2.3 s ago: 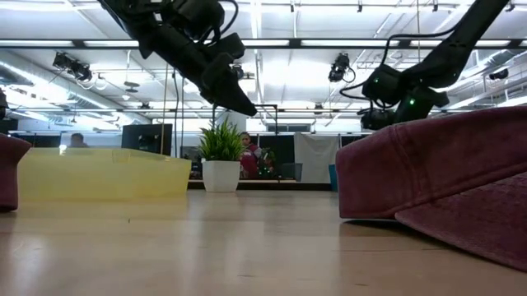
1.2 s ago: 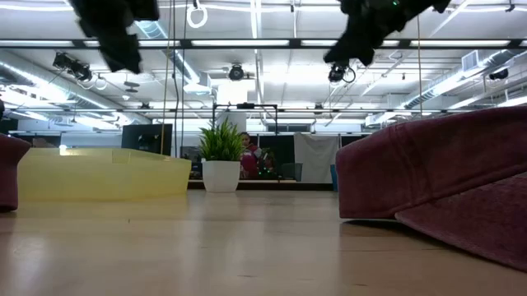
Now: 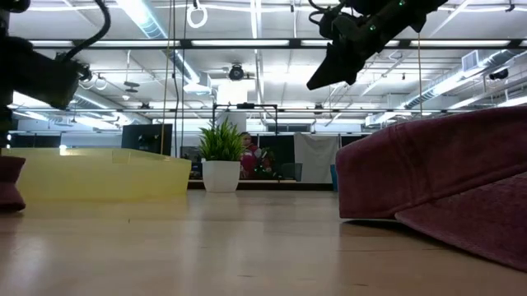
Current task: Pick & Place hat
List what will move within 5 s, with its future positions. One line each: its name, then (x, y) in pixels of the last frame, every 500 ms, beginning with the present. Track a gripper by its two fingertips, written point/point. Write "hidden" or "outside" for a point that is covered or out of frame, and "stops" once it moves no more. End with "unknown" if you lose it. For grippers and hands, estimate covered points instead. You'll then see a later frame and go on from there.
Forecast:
maroon baseball cap: (8, 183) (48, 103) (108, 135) (113, 155) (104, 173) stops
maroon baseball cap: (453, 183) (453, 183) (453, 183) (453, 183) (453, 183) (453, 183) (453, 183) (464, 180) (467, 183) (449, 196) (362, 166)
robot's left gripper: outside (86, 64)/(85, 63) (142, 88)/(142, 88) (138, 141)/(138, 141) (145, 146)/(146, 148) (192, 88)/(195, 87) (199, 97)/(201, 94) (203, 91)/(205, 86) (196, 90)/(197, 84) (195, 88)/(195, 82) (244, 16)/outside
robot's right gripper: (309, 87)/(309, 88) (308, 86)/(308, 87) (309, 88)/(309, 89) (309, 89)/(309, 89) (307, 87)/(308, 88) (313, 72)/(310, 78) (472, 35)/(447, 56) outside outside (504, 157)/(488, 166) (331, 104)/(331, 104)

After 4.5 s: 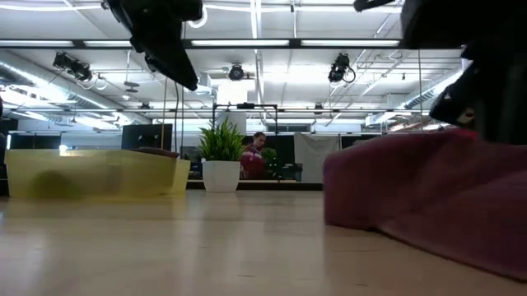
maroon baseball cap: (449, 196) (362, 166) (344, 149) (329, 155) (319, 153) (304, 149) (181, 107) (109, 106) (108, 133) (115, 146) (126, 152)
robot's left gripper: (195, 88)/(195, 82) (244, 16)/outside (274, 101)/(262, 95) (288, 90)/(278, 75) (282, 107)/(272, 94) (255, 129)/(253, 128) (130, 78)/(130, 78) (111, 66)/(110, 67) (77, 119)/(76, 120) (111, 131)/(111, 131) (117, 137)/(108, 142)
robot's right gripper: (504, 157)/(488, 166) (331, 104)/(331, 104) (310, 89)/(310, 89) (307, 96)/(307, 96) (302, 94)/(302, 94) (289, 86)/(289, 86) (290, 88)/(289, 98) (294, 102)/(292, 110) stops

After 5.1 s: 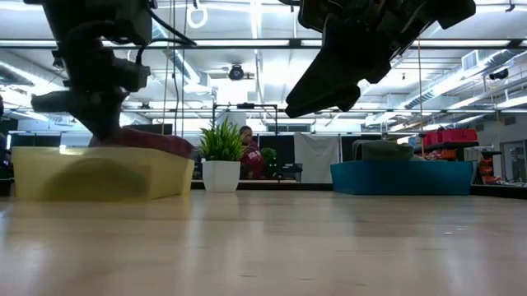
robot's left gripper: (116, 134)/(107, 141) (123, 31)/(123, 30) (114, 31)/(113, 22) outside (117, 19)/(106, 6) (131, 59)/(124, 49) (134, 61)/(127, 51) (132, 78)/(123, 70) stops
robot's right gripper: (295, 104)/(293, 113) outside outside/(394, 10) outside/(424, 1) (428, 34)/(423, 43) (428, 52)/(423, 60) (433, 48)/(424, 53) (438, 51)/(428, 57) stops

